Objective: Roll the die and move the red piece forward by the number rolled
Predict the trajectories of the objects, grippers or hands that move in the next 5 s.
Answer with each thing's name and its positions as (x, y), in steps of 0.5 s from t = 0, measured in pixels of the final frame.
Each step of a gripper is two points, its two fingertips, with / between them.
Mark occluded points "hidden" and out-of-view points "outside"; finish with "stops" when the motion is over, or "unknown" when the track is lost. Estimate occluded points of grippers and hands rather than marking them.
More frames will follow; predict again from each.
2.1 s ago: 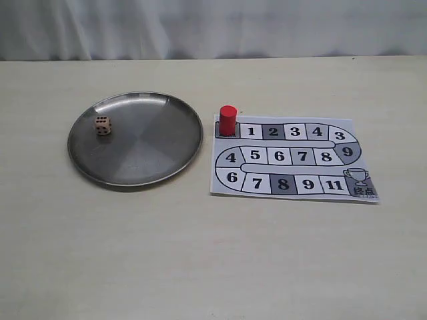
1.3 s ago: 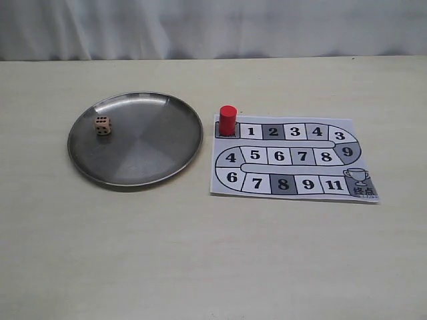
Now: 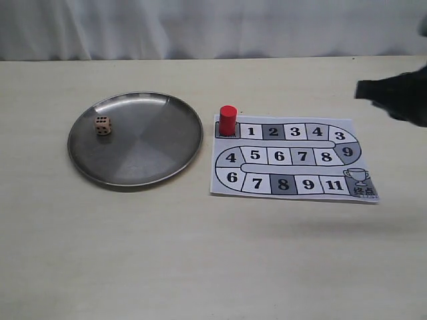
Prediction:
wooden die: (103, 126) (103, 126) (103, 126) hidden hidden hidden hidden (261, 151) stops
robot's right gripper: (377, 97)/(380, 98) (163, 112)/(190, 103) (74, 129)/(107, 110) (89, 131)/(106, 120) (105, 29)/(126, 20) (264, 121)/(282, 118) (262, 127)/(292, 123) (258, 116)/(298, 109) (282, 123)/(284, 122) (275, 169)/(277, 168) (274, 172)/(276, 171)

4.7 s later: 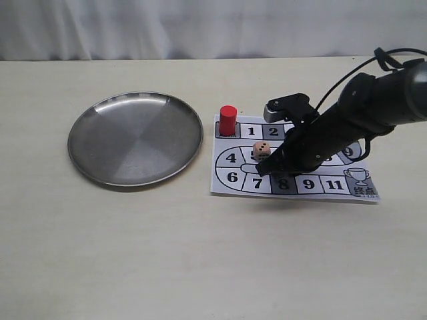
red cylindrical game piece: (228, 121) (228, 121) (228, 121) (228, 121) (228, 121) (228, 121) (239, 82) (248, 99) (250, 124) (255, 123) (263, 122)
robot's right gripper: (275, 173)/(277, 172) (274, 172)/(276, 171) (269, 164)/(272, 163) (227, 101)/(243, 96) (205, 118)/(237, 102) (216, 122)/(232, 114) (217, 97)/(234, 90) (237, 99)/(253, 92) (239, 125)/(255, 118) (247, 79)/(265, 72) (262, 114)/(278, 109)

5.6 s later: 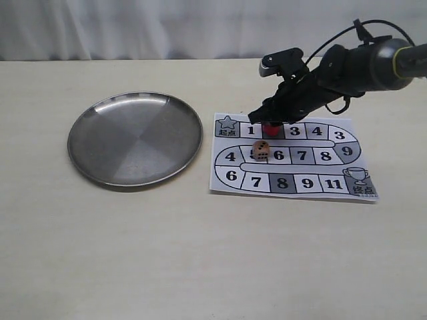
red cylindrical game piece: (273, 121) (284, 123) (295, 124) stops
robot's right gripper: (261, 120)/(277, 114) (280, 49)/(300, 43) (287, 125)/(305, 120) (284, 127)/(308, 121) outside outside outside outside outside outside outside

